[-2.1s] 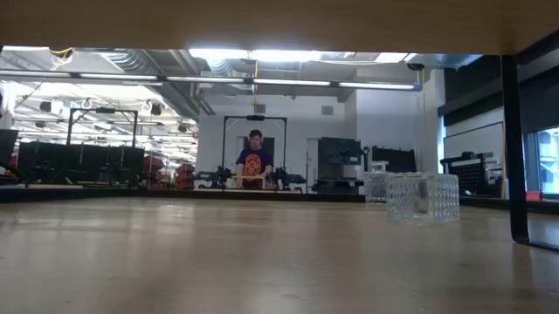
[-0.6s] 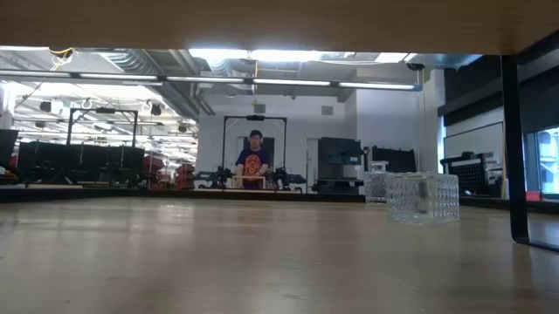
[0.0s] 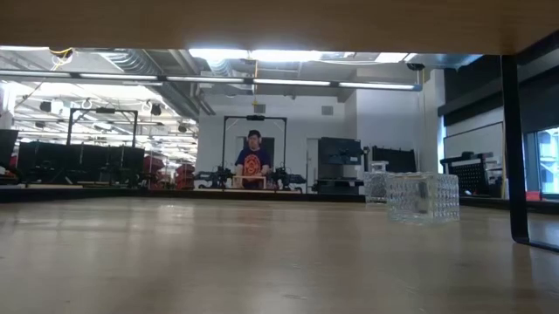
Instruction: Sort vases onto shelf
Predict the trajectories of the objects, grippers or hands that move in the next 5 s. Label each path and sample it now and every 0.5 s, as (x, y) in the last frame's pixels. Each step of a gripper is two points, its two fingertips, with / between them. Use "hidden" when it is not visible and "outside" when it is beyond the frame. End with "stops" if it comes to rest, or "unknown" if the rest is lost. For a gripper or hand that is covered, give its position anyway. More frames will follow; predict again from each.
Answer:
square textured glass vase: (422, 197) (422, 197) (422, 197) (422, 197) (422, 197) (422, 197) (422, 197) (422, 197) (414, 198) (407, 199) (402, 199)
right gripper: outside outside outside outside outside outside (404, 132)/(426, 146) (409, 178)/(441, 187) (400, 192)/(437, 195) (405, 190)/(423, 194) (418, 188)/(410, 193)

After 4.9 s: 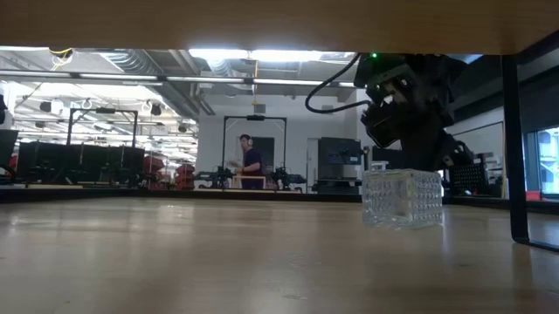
square textured glass vase: (402, 199) (401, 199) (403, 200) (408, 201) (408, 201) (408, 201) (404, 201) (402, 201) (365, 191) (330, 162) (315, 119)
right gripper: (417, 188)/(411, 194) (406, 187)/(427, 189) (384, 174)/(428, 176) (362, 153)/(408, 158) (386, 147)/(440, 152) (382, 160)/(430, 165) (384, 188)/(430, 192) (382, 204)/(424, 203) (357, 185)/(384, 186) (329, 142)/(346, 148) (311, 92)/(328, 102)
left gripper: outside outside outside outside (263, 65)/(257, 51) (282, 66)/(278, 51) (286, 61)/(279, 49) (286, 61)/(279, 49) (286, 63)/(279, 50) (275, 64)/(270, 49) (253, 63)/(250, 47)

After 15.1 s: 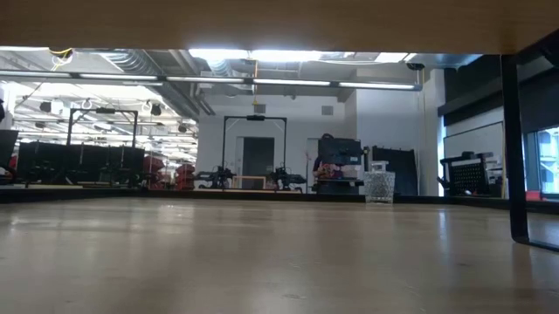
right gripper: outside outside outside outside outside outside outside (385, 67)/(402, 65) outside outside (376, 151)/(391, 153)

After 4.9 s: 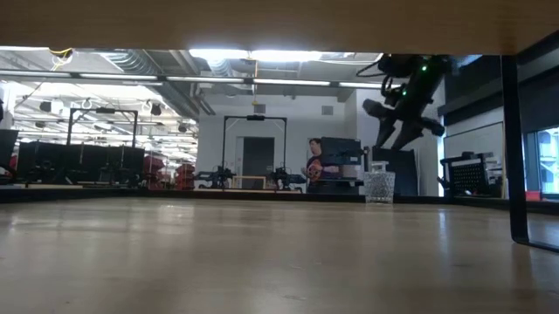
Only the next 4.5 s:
right gripper: (376, 149)/(390, 152) (377, 155)/(391, 158) (376, 153)/(390, 156) (380, 149)/(397, 154) (387, 154)/(402, 160) (378, 154)/(391, 162) (378, 158)/(391, 165) (378, 161)/(391, 168) stops

